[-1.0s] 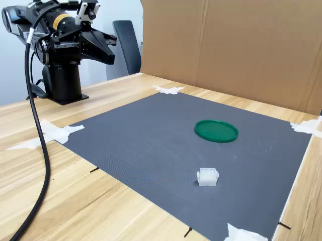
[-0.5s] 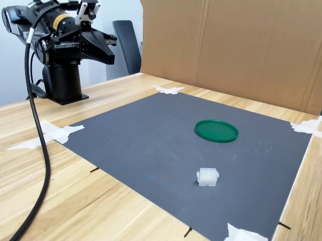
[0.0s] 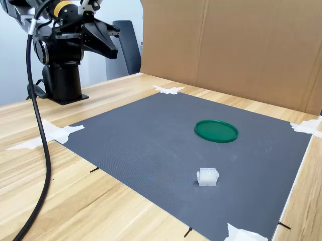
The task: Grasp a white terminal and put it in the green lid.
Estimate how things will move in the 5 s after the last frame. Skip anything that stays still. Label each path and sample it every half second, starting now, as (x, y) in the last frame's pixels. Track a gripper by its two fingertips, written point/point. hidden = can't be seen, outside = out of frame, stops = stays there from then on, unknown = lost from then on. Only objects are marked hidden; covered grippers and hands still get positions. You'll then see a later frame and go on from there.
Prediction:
black robot gripper: (114, 55)/(117, 54) (133, 42)/(137, 41) (144, 42)/(150, 40) (159, 45)/(169, 41) (173, 54)/(184, 52) (190, 79)/(201, 70) (217, 95)/(222, 80) (222, 130)/(223, 110) (212, 162)/(212, 139) (206, 175)/(207, 156) (205, 179)/(205, 169)

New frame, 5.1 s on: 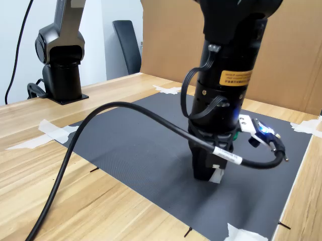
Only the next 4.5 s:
white plastic terminal: (212, 174) (250, 98) (220, 102) (215, 120) (215, 125) stops
black robot gripper: (204, 180)/(204, 171) (243, 105)/(238, 101) (214, 107)/(210, 103) (210, 124)/(206, 118) (217, 115)/(208, 105) (219, 72)/(216, 70) (176, 64)/(175, 62) (132, 55)/(134, 54) (113, 60)/(116, 59) (112, 68)/(115, 67)

